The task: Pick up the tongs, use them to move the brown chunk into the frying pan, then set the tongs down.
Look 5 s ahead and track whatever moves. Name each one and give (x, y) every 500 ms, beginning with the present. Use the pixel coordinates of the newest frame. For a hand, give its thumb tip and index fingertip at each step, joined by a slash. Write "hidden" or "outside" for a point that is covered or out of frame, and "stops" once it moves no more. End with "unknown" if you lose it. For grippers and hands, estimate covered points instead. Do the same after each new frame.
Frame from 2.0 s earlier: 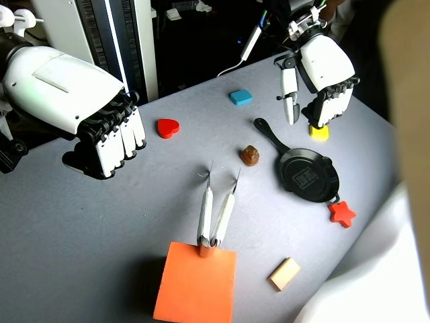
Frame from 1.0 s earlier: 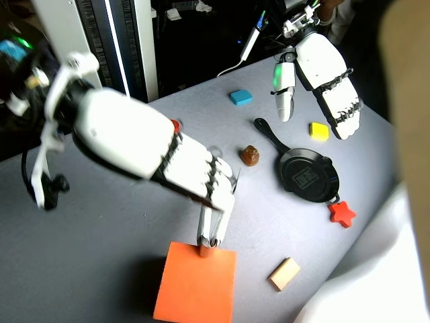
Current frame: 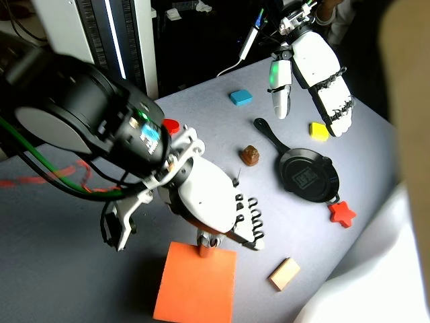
white-handled metal tongs: (216, 211) (216, 211) (214, 210) (208, 206) (207, 195) (212, 178) (213, 154) (222, 145) (224, 150) (227, 155) (228, 160)
orange box: (196, 283) (196, 283) (195, 283) (190, 283) (186, 283) stops
left robot hand: (202, 210)/(252, 215) (204, 213)/(253, 221) (204, 213)/(248, 221) (201, 208)/(237, 216) (205, 193)/(236, 205) (213, 172)/(244, 191) (216, 147)/(240, 172) (224, 139)/(240, 161) (226, 144)/(241, 164) (228, 148)/(244, 169) (230, 153)/(244, 174)
right robot hand: (282, 118)/(335, 135) (284, 116)/(336, 132) (285, 116)/(336, 130) (286, 116)/(336, 130) (286, 116)/(336, 130) (286, 116)/(335, 130) (286, 115)/(336, 129) (298, 108)/(346, 115) (308, 99)/(354, 97) (306, 99)/(351, 96) (305, 99)/(350, 97)

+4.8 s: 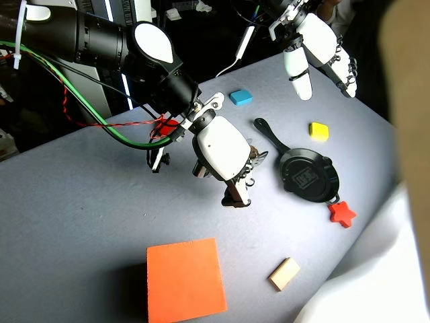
white-handled metal tongs: (230, 160) (225, 160) (230, 154) (241, 143) (270, 162) (269, 168) (267, 161) (246, 150) (204, 137) (191, 170) (189, 189)
brown chunk: (250, 155) (248, 153) (256, 148) (271, 142) hidden hidden hidden (288, 160) stops
left robot hand: (231, 153)/(247, 174) (227, 153)/(238, 173) (232, 148)/(239, 167) (242, 139)/(247, 159) (272, 157)/(279, 177) (271, 163)/(278, 182) (268, 151)/(278, 176) (247, 137)/(259, 166) (203, 125)/(215, 153) (190, 157)/(211, 179) (177, 176)/(215, 189)
right robot hand: (305, 99)/(350, 97) (305, 99)/(349, 97) (303, 101)/(347, 100) (301, 102)/(343, 103) (300, 104)/(343, 105) (299, 104)/(342, 106) (299, 104)/(342, 106) (296, 106)/(339, 109) (283, 117)/(332, 133) (275, 119)/(324, 138) (271, 120)/(320, 140)

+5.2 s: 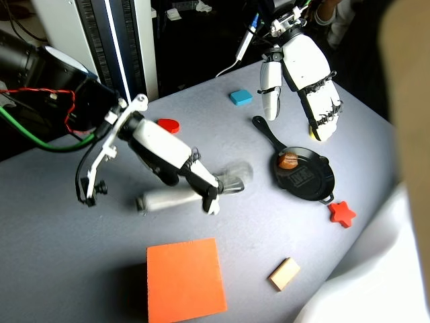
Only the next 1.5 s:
white-handled metal tongs: (191, 193) (194, 213) stops
left robot hand: (172, 180)/(219, 189) (167, 157)/(220, 172) (152, 163)/(191, 180) (138, 168)/(162, 188)
right robot hand: (271, 120)/(320, 140) (273, 117)/(323, 137) (272, 116)/(305, 126) (270, 114)/(286, 116)

